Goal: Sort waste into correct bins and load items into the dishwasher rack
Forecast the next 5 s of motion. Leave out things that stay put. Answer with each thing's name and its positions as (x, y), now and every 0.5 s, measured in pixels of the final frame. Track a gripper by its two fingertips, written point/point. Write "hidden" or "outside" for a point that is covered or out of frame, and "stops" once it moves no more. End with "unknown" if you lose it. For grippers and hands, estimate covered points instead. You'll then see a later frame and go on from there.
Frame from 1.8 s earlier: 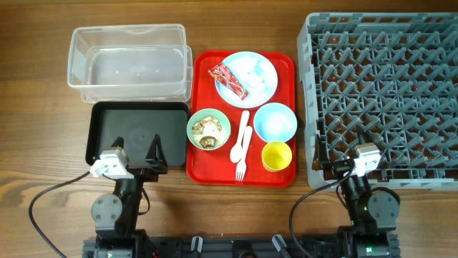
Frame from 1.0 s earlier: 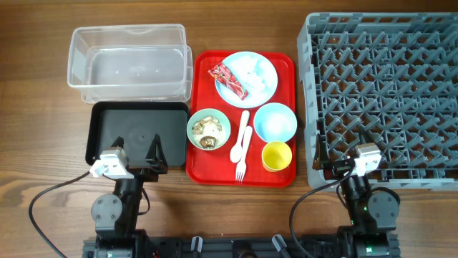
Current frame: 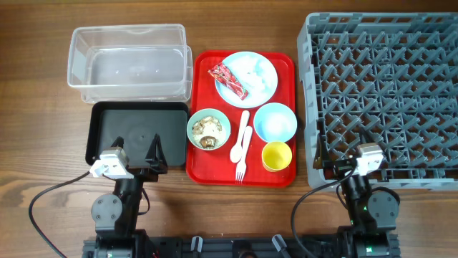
crumpled white tissue: (249, 67) (249, 67) (249, 67) hidden hidden hidden hidden hidden hidden hidden (160, 80)
robot's left gripper: (122, 138)/(156, 135) (124, 146)/(158, 141) (121, 144)/(156, 133) (133, 114)/(166, 104) (196, 44)/(229, 45) (240, 60)/(269, 66) (245, 67)/(252, 69) (235, 59)/(235, 59) (149, 57)/(174, 49) (218, 58)/(250, 57) (237, 81)/(265, 83)
robot's right gripper: (320, 133)/(358, 128) (326, 123)/(365, 122) (314, 122)/(351, 124) (318, 121)/(355, 124) (325, 120)/(363, 127) (325, 122)/(362, 129) stops

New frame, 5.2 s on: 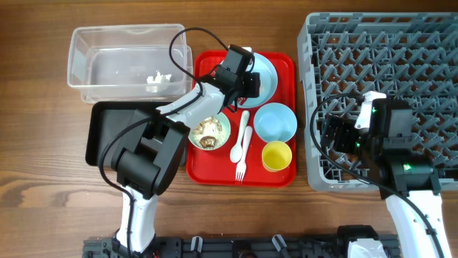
red wrapper: (229, 86) (228, 87) (219, 78) (219, 78) (221, 79) (226, 82) (229, 83) stops
crumpled white tissue: (255, 85) hidden hidden (170, 51) stops
robot's left gripper: (244, 82)/(260, 83) (248, 84)/(248, 84) (170, 51)/(171, 51) (187, 63)/(219, 57) (208, 79)/(236, 77) (215, 79)/(230, 77) (215, 80)/(231, 79) (222, 79)/(239, 78) (229, 84)/(246, 84) (219, 90)/(239, 88) (222, 83)/(238, 81)

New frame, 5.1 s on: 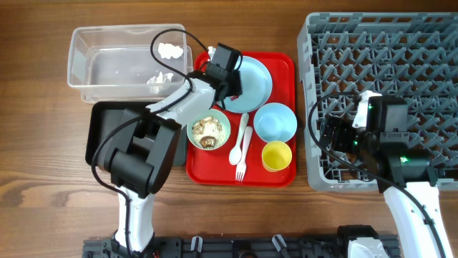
red wrapper: (230, 83) (230, 82) (220, 60) (145, 65) stops
yellow cup: (276, 156) (276, 156) (276, 156) (276, 156) (276, 156) (276, 156) (274, 156) (265, 137) (256, 96) (263, 80) (270, 86)
robot's left gripper: (223, 84)/(238, 83) (232, 82)/(232, 82) (218, 67)/(218, 67) (134, 58)/(147, 51) (129, 67)/(162, 53) (200, 103)/(234, 101) (249, 145)/(269, 152) (259, 155)/(259, 155) (237, 84)/(237, 84) (248, 85)/(248, 85) (258, 91)/(258, 91)
robot's right gripper: (323, 126)/(360, 132) (323, 126)/(360, 132) (323, 126)/(360, 133) (323, 126)/(360, 132) (323, 125)/(360, 132) (323, 122)/(360, 129) (327, 127)/(364, 137) (327, 129)/(364, 140) (295, 122)/(326, 117) (270, 109)/(283, 88) (271, 107)/(274, 83)

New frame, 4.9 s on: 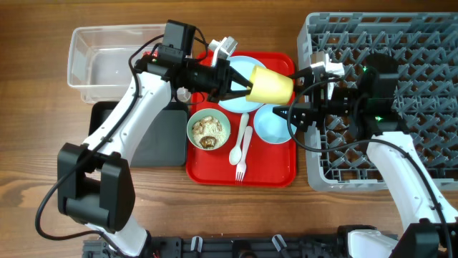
yellow cup: (270, 86) (272, 87) (273, 87) (284, 86) (329, 98) (390, 121) (439, 139) stops
light blue bowl: (275, 123) (275, 123) (275, 123) (275, 123) (275, 123) (275, 123) (275, 123) (275, 123) (274, 122) (270, 103) (270, 91)
robot's left gripper: (256, 90)/(256, 90) (259, 92)/(259, 92) (260, 93)/(260, 93) (238, 96)/(249, 91) (161, 93)/(183, 86) (157, 92)/(179, 85) (158, 93)/(184, 85) (231, 90)/(259, 92) (257, 116)/(261, 116) (247, 89)/(247, 89) (248, 89)/(248, 89)
robot's right gripper: (271, 108)/(275, 82) (272, 102)/(275, 82) (272, 102)/(275, 81) (273, 94)/(282, 85) (369, 79)/(392, 88) (443, 126)/outside (428, 113)/(452, 145) (377, 86)/(411, 107) (381, 89)/(416, 110) (339, 85)/(370, 92) (292, 92)/(305, 94)

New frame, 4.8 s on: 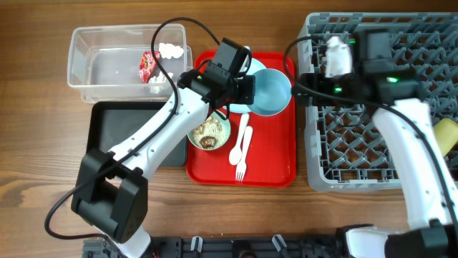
light blue bowl: (269, 92) (270, 91) (328, 63) (385, 34) (442, 6) (435, 38) (428, 70) (421, 79) (421, 79) hidden hidden
robot's left gripper: (248, 89)/(248, 89) (249, 90)/(249, 90) (251, 86)/(251, 86) (229, 87)/(247, 87) (173, 68)/(191, 63) (173, 69)/(191, 64) (173, 69)/(191, 64) (158, 92)/(183, 85) (186, 101)/(212, 98) (232, 131)/(241, 131) (235, 127)/(235, 127)
robot's right gripper: (292, 92)/(319, 92) (292, 91)/(298, 92) (293, 91)/(294, 92) (322, 81)/(322, 81) outside outside (414, 62)/(433, 59) (323, 57)/(350, 50) (305, 77)/(332, 81) (331, 83)/(360, 90) (330, 84)/(360, 90)

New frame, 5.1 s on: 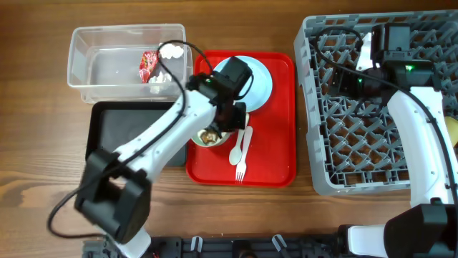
green bowl: (210, 126) (184, 121) (159, 116) (144, 113) (143, 113) (140, 108) (177, 113) (214, 124) (221, 127) stops
rice and food scraps: (209, 129) (181, 134) (153, 138) (137, 141) stops
robot's left gripper: (232, 126)/(232, 126) (180, 113)/(180, 113) (150, 117)/(150, 117) (139, 104)/(139, 104) (141, 106)/(141, 106) (137, 101)/(137, 101) (172, 105)/(172, 105) (245, 126)/(246, 126) (231, 126)/(243, 128) (137, 119)/(164, 106) (128, 122)/(156, 106)
robot's right gripper: (330, 84)/(360, 90) (331, 87)/(362, 92) (331, 87)/(362, 92) (331, 87)/(362, 92) (331, 87)/(362, 92) (331, 88)/(362, 93) (331, 89)/(362, 94) (331, 90)/(362, 95) (317, 84)/(346, 88) (250, 109)/(273, 104) (240, 127)/(243, 126)

